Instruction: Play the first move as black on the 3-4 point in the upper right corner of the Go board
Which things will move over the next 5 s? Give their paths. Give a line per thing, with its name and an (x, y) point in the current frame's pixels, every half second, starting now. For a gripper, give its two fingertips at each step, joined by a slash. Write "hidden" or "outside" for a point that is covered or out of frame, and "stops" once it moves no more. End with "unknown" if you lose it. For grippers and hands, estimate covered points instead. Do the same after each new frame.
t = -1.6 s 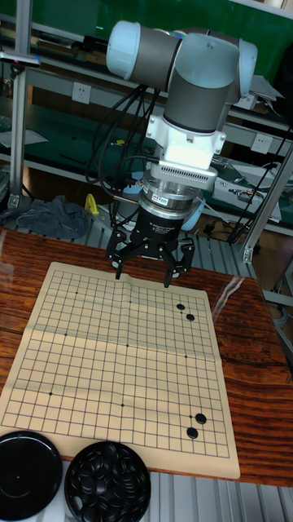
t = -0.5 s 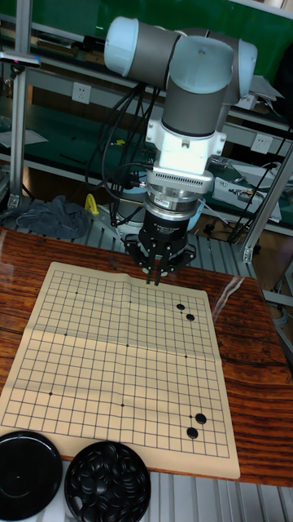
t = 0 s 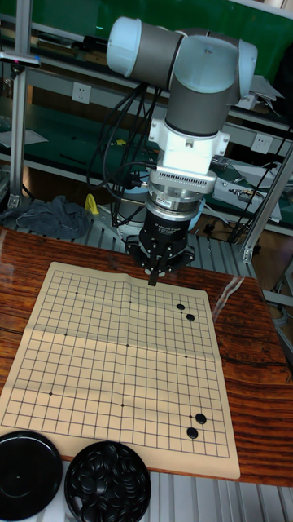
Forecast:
black two-finger gripper: (150, 285)/(154, 285) (150, 284)/(154, 285) (149, 284)/(153, 285) (148, 285)/(152, 286) (145, 296)/(149, 296) (137, 317)/(141, 318) (128, 338)/(132, 339) (125, 356)/(129, 357) (128, 359)/(132, 359) (134, 365)/(138, 364) (135, 390)/(138, 388)

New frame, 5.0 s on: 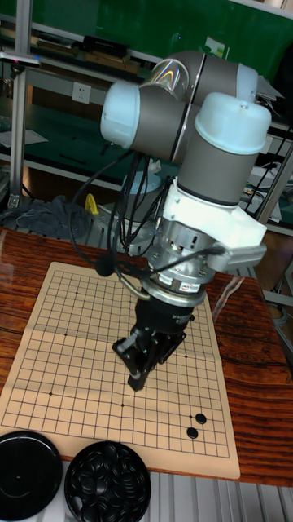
black two-finger gripper: (135, 390)/(138, 388) (126, 402)/(129, 400) (117, 415)/(119, 411) (111, 422)/(113, 416) (109, 420)/(112, 411) (107, 419)/(111, 405) (107, 432)/(110, 417) (107, 449)/(110, 432) (103, 453)/(107, 436) (97, 448)/(102, 433) (93, 448)/(98, 433)

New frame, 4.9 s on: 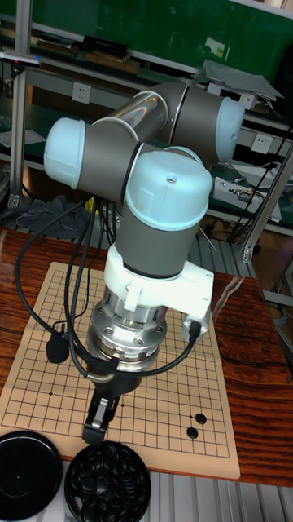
black Go stone: (101, 487) (101, 487) (101, 487) (101, 487) (101, 487) (101, 487) (101, 487) (100, 487) (97, 486) (94, 486) (93, 486)
black two-finger gripper: (93, 445)/(98, 430) (91, 460)/(96, 445) (88, 476)/(93, 459) (87, 488)/(91, 472) (88, 491)/(93, 474) (90, 493)/(94, 476) (89, 493)/(93, 477) (89, 492)/(93, 476) (88, 489)/(94, 475) (88, 486)/(94, 473) (87, 484)/(95, 471)

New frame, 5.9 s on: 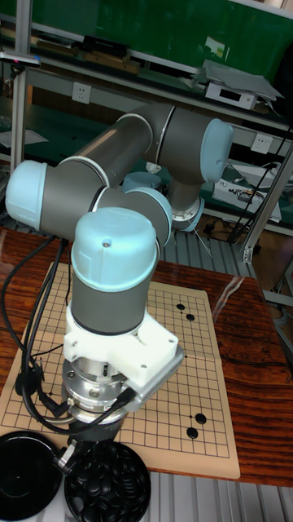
black two-finger gripper: (86, 479)/(97, 468) (88, 479)/(102, 471) (94, 487)/(109, 480) (99, 496)/(117, 492) (102, 498)/(121, 495) (101, 490)/(119, 487) (99, 482)/(117, 478) (92, 483)/(110, 480) (88, 485)/(106, 481) stops

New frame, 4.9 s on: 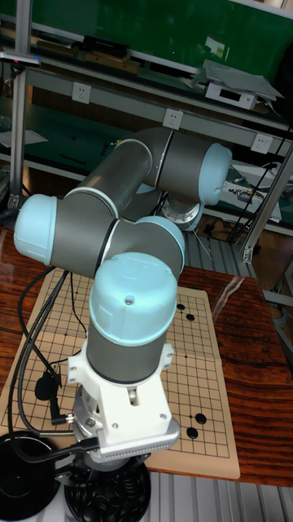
black two-finger gripper: (89, 486)/(106, 482) (88, 483)/(105, 478) (84, 482)/(102, 477) (81, 484)/(98, 479) (80, 489)/(98, 485) (80, 494)/(98, 490) (81, 493)/(99, 489) (84, 489)/(101, 484) (83, 486)/(100, 481) (82, 486)/(98, 479) (83, 483)/(98, 476)

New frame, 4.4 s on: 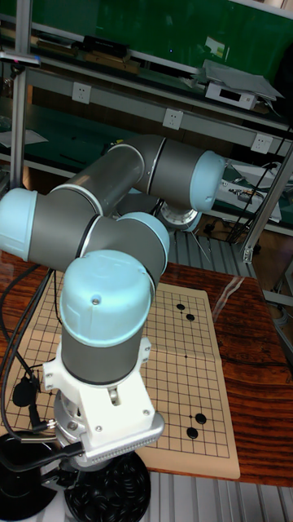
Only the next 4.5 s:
black Go stone: (92, 484) (92, 481) (92, 479) (92, 477) hidden hidden hidden hidden (92, 473) (92, 473)
black two-finger gripper: (81, 486)/(98, 480) (83, 483)/(98, 477) (84, 481)/(98, 474) (86, 478)/(98, 472) (87, 478)/(98, 472) (88, 477)/(98, 472) (90, 475)/(98, 470) (94, 466)/(103, 462) (99, 458)/(108, 454) (101, 455)/(110, 453)

